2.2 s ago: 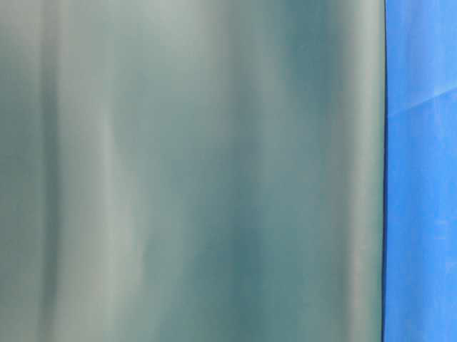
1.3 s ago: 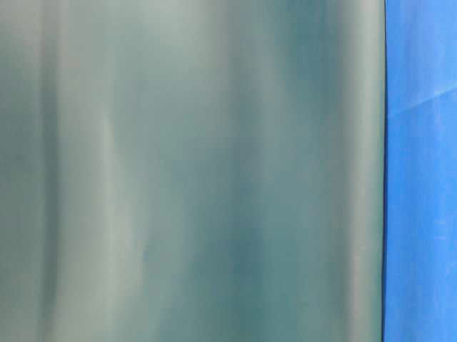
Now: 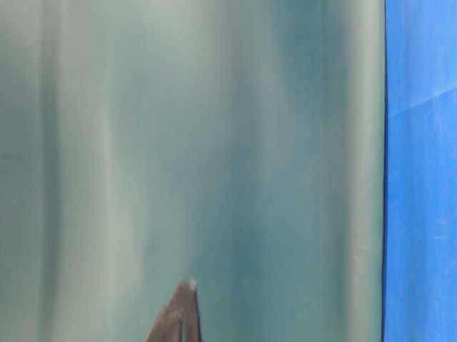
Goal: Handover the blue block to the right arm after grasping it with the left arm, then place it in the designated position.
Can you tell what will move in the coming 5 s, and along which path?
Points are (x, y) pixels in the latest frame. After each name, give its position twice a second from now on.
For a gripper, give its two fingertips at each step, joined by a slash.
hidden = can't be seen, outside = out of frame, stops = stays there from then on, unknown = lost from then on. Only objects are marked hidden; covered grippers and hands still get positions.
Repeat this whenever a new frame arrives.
left gripper: (186, 283)/(193, 284) (181, 142)/(195, 151) (215, 81)/(226, 95) (277, 76)/(278, 94) (352, 127)/(345, 131) (350, 126)/(343, 130) (350, 126)/(343, 130) (392, 125)/(365, 148) (456, 114)/(456, 146) outside outside

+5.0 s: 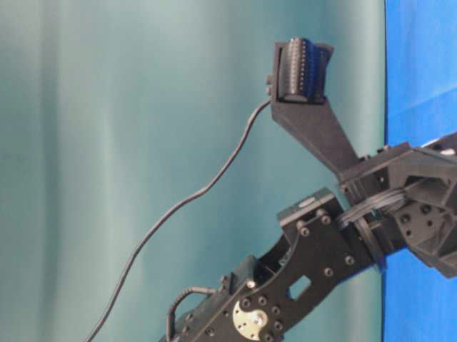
blue block: hidden hidden hidden (388, 132) (283, 144) (264, 146) (263, 146) (263, 147) (228, 167) (185, 192) (157, 208)
left gripper: outside outside outside (403, 123)/(395, 140) (312, 138)/(297, 149) (293, 139)/(281, 151) (292, 140)/(281, 151) (291, 140)/(280, 152) (249, 158)/(246, 168) (198, 179)/(205, 187) (164, 192)/(179, 199)

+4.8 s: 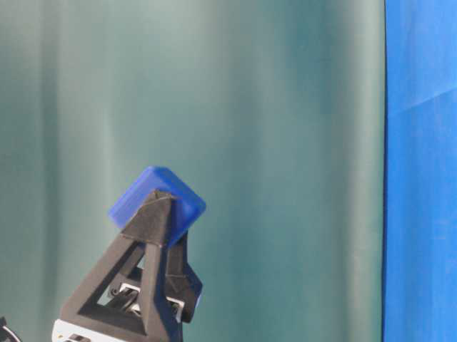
right gripper: outside outside outside outside outside outside outside outside outside (93, 23)/(183, 13) (101, 142)/(192, 119)

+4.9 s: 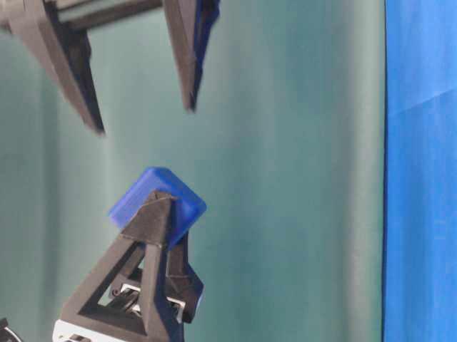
blue block: (157, 209) (152, 209) (150, 209) (156, 210) (165, 210) (167, 197) (156, 129) (138, 49) (137, 47) (135, 45) (129, 42)
left gripper: (164, 192)/(179, 199) (161, 193)/(176, 201) (159, 194)/(176, 201) (165, 193)/(179, 200) (157, 195)/(177, 196) (148, 193)/(174, 190) (149, 201)/(175, 196) (147, 217)/(174, 207) stops
right gripper: (101, 133)/(191, 110) (107, 216)/(201, 195) (110, 248)/(205, 227) (122, 244)/(211, 226) (131, 241)/(221, 222) (136, 230)/(221, 208) (135, 169)/(210, 141) (120, 91)/(188, 64) (119, 74)/(174, 60) (119, 57)/(159, 55) (118, 47)/(144, 50)

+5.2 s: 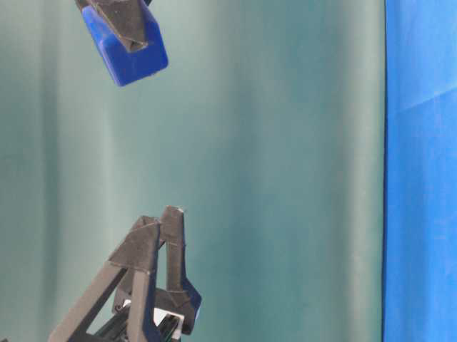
blue block: (125, 40) (129, 40) (131, 39) (146, 33) (202, 8) (216, 0) (243, 10) (320, 37) hidden hidden hidden
right gripper: (118, 46)/(137, 48) (120, 46)/(141, 48) (121, 46)/(144, 48) (136, 39)/(161, 40) (189, 12)/(222, 9) (204, 0)/(236, 0) (233, 14)/(269, 8) (314, 54)/(361, 29) (403, 110)/(423, 84) (456, 146)/(456, 121) outside

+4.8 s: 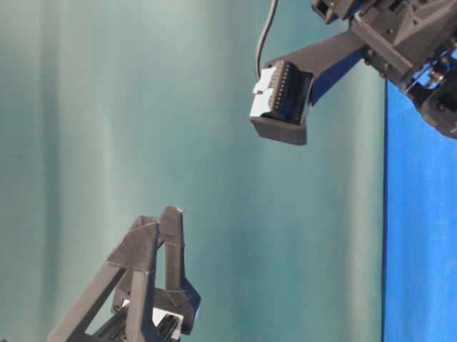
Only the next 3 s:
right gripper: outside outside outside (366, 143)/(398, 123) (239, 92)/(244, 62) (190, 67)/(183, 33) (182, 56)/(172, 21)

